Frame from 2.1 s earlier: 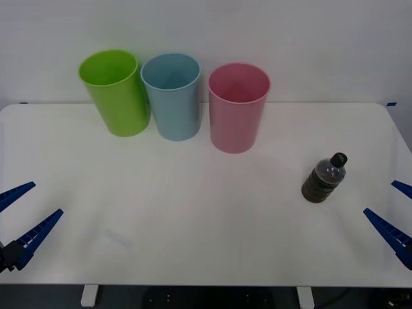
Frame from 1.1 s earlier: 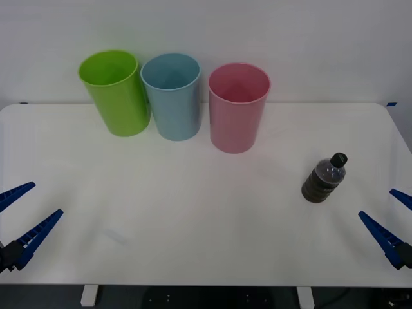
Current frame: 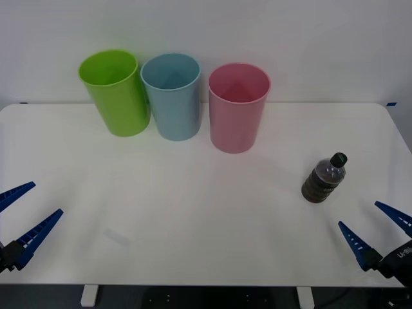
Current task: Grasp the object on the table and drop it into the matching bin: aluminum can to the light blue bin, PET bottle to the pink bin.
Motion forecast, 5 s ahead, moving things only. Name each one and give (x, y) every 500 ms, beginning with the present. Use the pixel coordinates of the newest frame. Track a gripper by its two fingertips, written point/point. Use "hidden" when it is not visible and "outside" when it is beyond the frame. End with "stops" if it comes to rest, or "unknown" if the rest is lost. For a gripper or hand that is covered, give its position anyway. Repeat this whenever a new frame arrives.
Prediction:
PET bottle with black cap: (324, 178) (324, 178) (324, 178) (324, 178) (324, 178) (324, 178) (323, 178) (323, 172) (328, 158) (337, 136) (346, 106)
robot's right gripper: (343, 223)/(376, 205) (329, 211)/(362, 196) (316, 197)/(349, 184) (307, 188)/(338, 175) (301, 184)/(332, 171) (298, 181)/(329, 169) (309, 176)/(319, 172) (310, 171)/(318, 168) (312, 155)/(320, 152) (318, 134)/(325, 132) (327, 106)/(334, 102)

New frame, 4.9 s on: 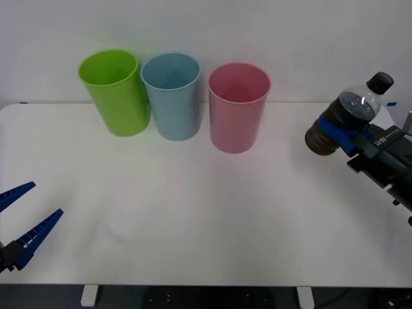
PET bottle with black cap: (347, 115) (343, 80) (312, 61) (279, 43) (254, 35) (250, 34) (238, 92) (234, 114) (238, 109) (235, 116) (241, 112)
robot's right gripper: (325, 114)/(332, 111) (319, 82)/(325, 79) (292, 60)/(299, 56) (264, 43)/(271, 40) (240, 38)/(247, 35) (235, 38)/(241, 35) (223, 41)/(251, 29) (229, 46)/(257, 33) (243, 67)/(269, 50) (266, 93)/(291, 74) (285, 126)/(311, 103)

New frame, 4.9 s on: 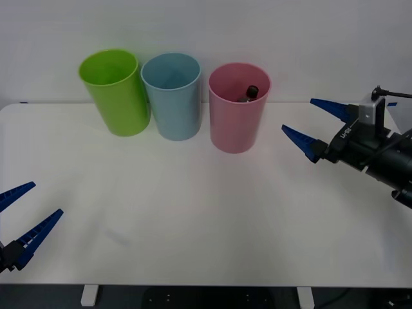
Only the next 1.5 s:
robot's right gripper: (283, 121)/(309, 98) (303, 159)/(329, 134) (317, 186)/(341, 158) (322, 200)/(346, 173)

